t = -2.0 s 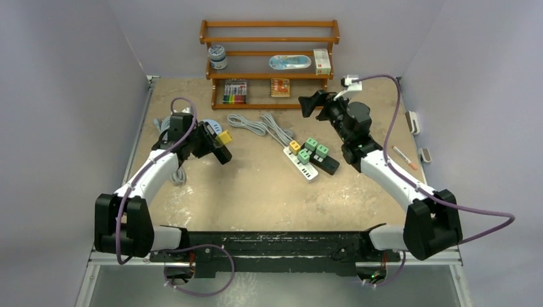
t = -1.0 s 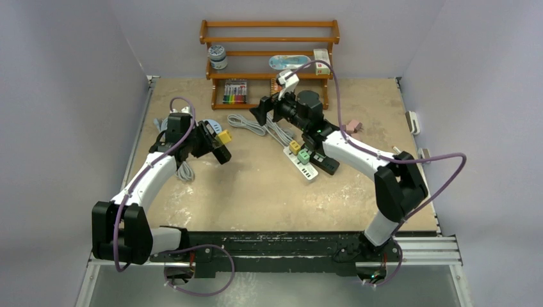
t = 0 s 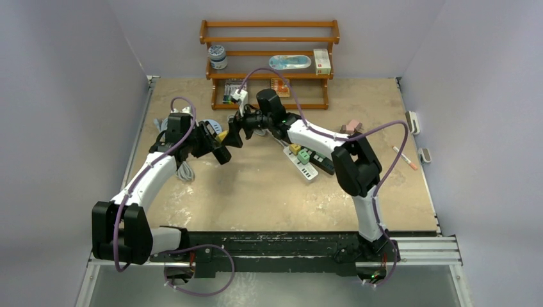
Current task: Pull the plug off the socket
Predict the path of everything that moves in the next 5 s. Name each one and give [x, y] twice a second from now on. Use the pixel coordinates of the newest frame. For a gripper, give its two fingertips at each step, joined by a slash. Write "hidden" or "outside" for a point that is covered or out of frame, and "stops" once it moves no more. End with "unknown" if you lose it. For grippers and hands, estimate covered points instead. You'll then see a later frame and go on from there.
plain black power strip: [216, 144] [216, 144] [215, 143] [207, 145] [202, 147] [196, 147] [192, 146] [198, 148] stops
yellow plug: [224, 137] [223, 137] [222, 135] [229, 131] [243, 130] [272, 128] [318, 128] [351, 146] hidden hidden hidden
coiled blue-grey cable: [177, 151] [177, 151] [179, 150] [170, 152] [167, 152] [166, 152] [167, 152] [168, 150] [167, 139] [170, 130] [170, 130]
robot's left gripper: [214, 148]/[220, 145] [213, 148]/[220, 145] [213, 149]/[219, 145] [203, 150]/[210, 146] [201, 152]/[208, 148] [194, 154]/[200, 150] [179, 146]/[194, 138] [165, 123]/[184, 111] [214, 130]/[232, 120] [224, 136]/[241, 126] [226, 141]/[243, 132]
robot's right gripper: [223, 142]/[230, 127] [221, 146]/[225, 138] [224, 142]/[226, 138] [233, 131]/[235, 127] [240, 131]/[242, 127] [266, 128]/[268, 125] [325, 125]/[328, 125] [348, 152]/[350, 155] [342, 148]/[346, 151] [338, 136]/[342, 138] [316, 138]/[321, 139]

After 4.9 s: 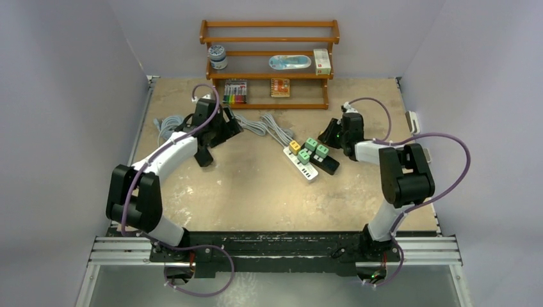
yellow plug: hidden [290, 139] [255, 145] [257, 130] [293, 134] [303, 139] [302, 146] stops
white power strip: [300, 163] [284, 169] [255, 177] [235, 185] stops
yellow plug: [294, 147] [276, 153] [246, 161] [229, 167] [229, 167] [229, 167] [229, 167] [229, 167] hidden hidden hidden
green plug: [304, 156] [286, 162] [256, 170] [236, 179] stops
black strip with white sockets: [321, 159] [303, 162] [276, 166] [258, 182] stops
green plug: [311, 144] [291, 151] [262, 158] [250, 165] stops
green plug: [322, 151] [303, 156] [275, 160] [260, 173] stops
grey cable of white strip: [249, 126] [242, 127] [229, 129] stops
bundled grey cable: [277, 128] [264, 131] [240, 136] [239, 140] [239, 140] [239, 140] [239, 140] [239, 140] hidden hidden hidden
coiled blue-grey cable: [170, 130] [170, 130] [170, 130] [170, 130] [167, 142] stops
robot's left gripper: [225, 139]/[242, 130] [227, 148]/[244, 139] [222, 149]/[236, 138] [213, 145]/[227, 134] [201, 141]/[216, 130] [199, 140]/[214, 129] [206, 145]/[221, 138] [209, 149]/[225, 143] [187, 160]/[202, 148] [188, 164]/[202, 152] [192, 167]/[205, 156]
robot's right gripper: [320, 138]/[324, 139] [283, 142]/[288, 142] [252, 149]/[256, 148] [254, 134]/[258, 133] [291, 132]/[294, 132] [298, 140]/[301, 141] [294, 138]/[308, 139] [256, 135]/[273, 122] [224, 168]/[235, 155] [226, 170]/[233, 160] [227, 170]/[230, 166]

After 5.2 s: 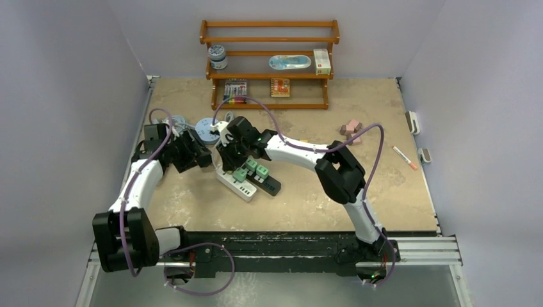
plain black power strip: [198, 148] [198, 148] [198, 148] [201, 157] stops
yellow plug: [302, 146] [302, 146] [302, 146] [302, 146] [302, 146] [302, 146] [302, 146] [302, 142] [301, 136] [300, 134] hidden
white power strip: [236, 184] [229, 165] [228, 159] [227, 178] stops
yellow plug: hidden [226, 148] [227, 139] [224, 130] [285, 125] [300, 145] [305, 160] [304, 154] [304, 147] [305, 146] hidden
green plug: [239, 175] [236, 155] [235, 149] [228, 172] [227, 176] stops
robot's left gripper: [197, 163]/[210, 151] [210, 149]/[222, 141] [201, 154]/[214, 144] [211, 155]/[222, 145] [206, 159]/[218, 148] [203, 158]/[216, 147] [201, 159]/[214, 148] [201, 159]/[214, 149] [201, 159]/[214, 148] [200, 158]/[213, 147] [194, 157]/[208, 146]
robot's right gripper: [225, 167]/[228, 164] [220, 146]/[223, 144] [222, 137]/[226, 135] [220, 127]/[223, 125] [282, 122]/[286, 122] [301, 153]/[304, 154] [300, 158]/[303, 160] [298, 151]/[300, 153] [300, 135]/[304, 139] [310, 130]/[324, 137] [265, 126]/[285, 121]

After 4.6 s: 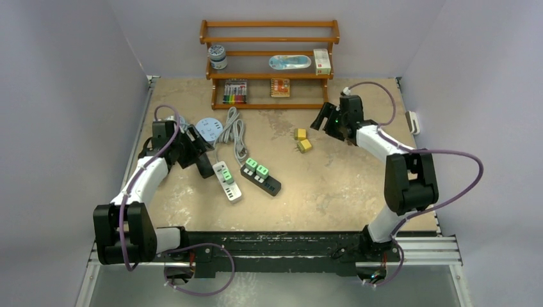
white power strip: [227, 181] [227, 181] [227, 181] [227, 181] [226, 181] [225, 181] [225, 159] [220, 160] [205, 163] [209, 156] [211, 152]
green plug: [227, 176] [227, 176] [227, 176] [227, 176] hidden hidden [227, 150] [229, 149] [251, 116] [291, 126] [314, 141]
robot's left gripper: [199, 158]/[213, 148] [192, 157]/[206, 146] [187, 158]/[202, 146] [186, 159]/[200, 147] [186, 161]/[201, 149] [193, 165]/[206, 152] [209, 158]/[222, 146] [216, 150]/[220, 145] [197, 158]/[203, 153] [209, 136]/[215, 133] [210, 132]/[217, 129]
robot's right gripper: [311, 126]/[327, 133] [246, 132]/[265, 122] [214, 160]/[227, 142] [221, 175]/[231, 158] [224, 185]/[232, 170] [229, 181]/[232, 176] [228, 158]/[231, 154] [228, 159]/[231, 156] [249, 123]/[250, 118] [299, 128]/[302, 127] [307, 150]/[310, 151]

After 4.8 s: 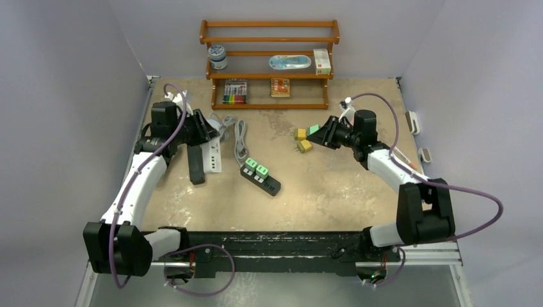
white power strip: [211, 152] [210, 153] [207, 159] [209, 167] [210, 167] [210, 167] [211, 167] [211, 168] [212, 169] [214, 170] [216, 171]
green plug: [315, 131] [313, 154] [318, 156] hidden hidden hidden hidden [318, 156] stops
black strip with white sockets: [261, 180] [261, 180] [261, 180] [261, 180] [261, 180] [261, 179] [260, 170] [258, 154] [254, 157] [257, 152] [259, 151]
green plug: [251, 164] [251, 164] [251, 164] [251, 164] hidden hidden hidden [257, 137] [254, 140] [257, 134] [258, 133]
green plug: [262, 171] [262, 171] [262, 171] [262, 171] [262, 171] [262, 171] [264, 161] [266, 146] [263, 150] [267, 144] [267, 143]
bundled grey cable: [241, 140] [244, 140] [244, 140] [244, 140] [244, 140] [244, 140] [241, 136] [238, 132] [235, 138] [236, 132] [233, 128]
robot's left gripper: [212, 135]/[218, 133] [205, 140]/[211, 136] [197, 148]/[208, 141] [166, 149]/[182, 135] [170, 154]/[187, 139] [190, 152]/[207, 138] [215, 151]/[234, 141] [223, 143]/[242, 134] [226, 134]/[244, 123] [231, 140]/[247, 131] [240, 145]/[256, 137]
robot's right gripper: [307, 138]/[311, 139] [308, 162]/[312, 164] [294, 140]/[312, 140] [241, 162]/[253, 147] [245, 165]/[254, 153] [248, 168]/[250, 164] [247, 153]/[251, 150] [251, 138]/[255, 136] [247, 139]/[250, 137] [252, 135]/[255, 133] [253, 133]/[257, 131]

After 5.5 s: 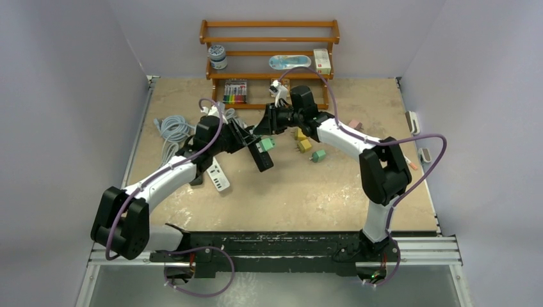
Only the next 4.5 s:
black strip with white sockets: [258, 150] [243, 161] [236, 160] [233, 158] [231, 158] [231, 158] [231, 158] [232, 156] [234, 153] [234, 151]
green plug: [259, 131] [273, 101] [299, 150] [309, 179] [315, 181] [318, 178] [320, 174] stops
green plug: [266, 144] [254, 155] [246, 153] [242, 152] [241, 152] [240, 152] [240, 152] [242, 150] [244, 147] [243, 145]
robot's left gripper: [249, 141]/[254, 138] [235, 153]/[241, 150] [226, 150]/[232, 147] [223, 150]/[230, 147] [222, 149]/[228, 146] [222, 149]/[228, 146] [221, 149]/[227, 146] [224, 147]/[230, 144] [227, 143]/[233, 140] [226, 140]/[232, 137]
robot's right gripper: [253, 132]/[257, 131] [269, 102]/[274, 100] [293, 165]/[297, 164] [301, 179]/[305, 180] [307, 180]/[310, 181] [308, 167]/[317, 174] [315, 153]/[330, 159] [299, 138]/[319, 136] [253, 146]/[264, 136] [239, 150]/[248, 142]

